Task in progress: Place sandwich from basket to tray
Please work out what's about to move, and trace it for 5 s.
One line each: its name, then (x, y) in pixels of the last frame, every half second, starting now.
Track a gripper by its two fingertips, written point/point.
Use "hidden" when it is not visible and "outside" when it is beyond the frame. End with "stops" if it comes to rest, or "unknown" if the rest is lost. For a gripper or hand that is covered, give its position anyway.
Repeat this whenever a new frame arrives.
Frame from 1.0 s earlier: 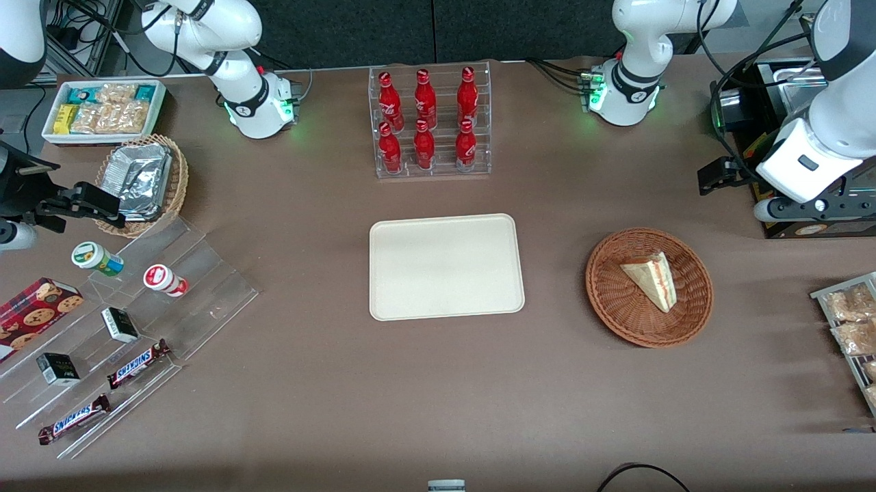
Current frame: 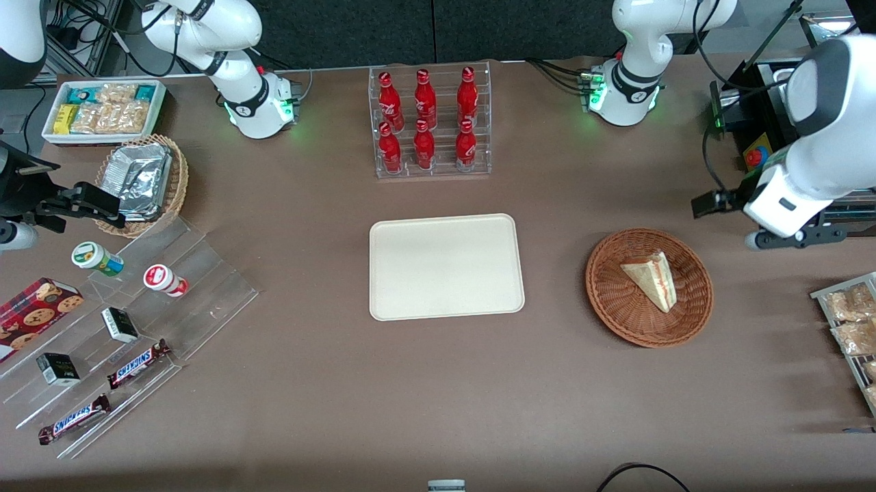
triangular sandwich: (653, 279) (653, 279) (653, 279) (653, 279) (653, 279) (653, 279) (656, 278) (650, 276) (613, 274) (550, 274) (492, 278)
gripper: (696, 214)/(744, 209) (677, 253)/(715, 237) (659, 264)/(692, 245) (652, 273)/(682, 252) (646, 274)/(675, 254) (639, 278)/(666, 259) (645, 268)/(656, 260) (656, 262)/(661, 258) (603, 255)/(609, 252) (536, 248)/(543, 246) (482, 256)/(489, 256)

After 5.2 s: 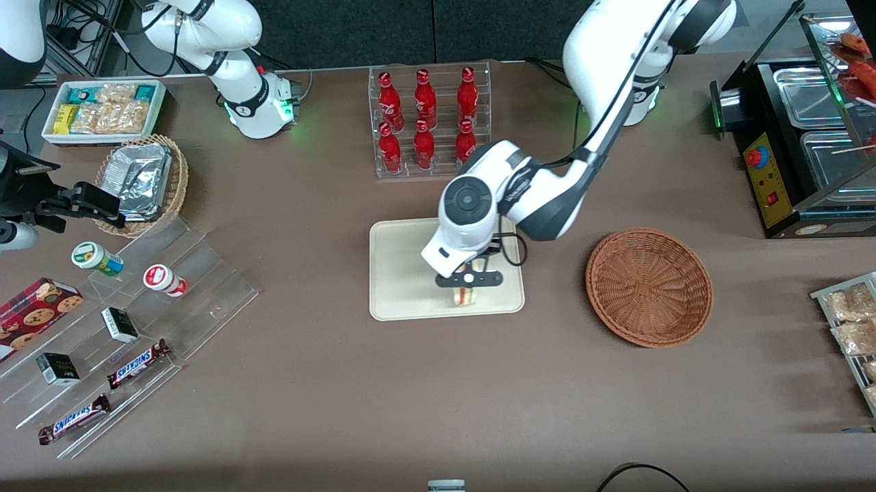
triangular sandwich: (464, 280) (449, 272) (448, 271) (447, 267) stops
gripper: (464, 257)/(471, 257) (446, 253)/(453, 253) (446, 252)/(452, 252) (447, 252)/(453, 251) (440, 246)/(446, 245) (443, 248)/(448, 247) (432, 248)/(460, 246) (431, 245)/(468, 239) (496, 276)/(537, 262) (564, 280)/(608, 266) (654, 229)/(703, 225)

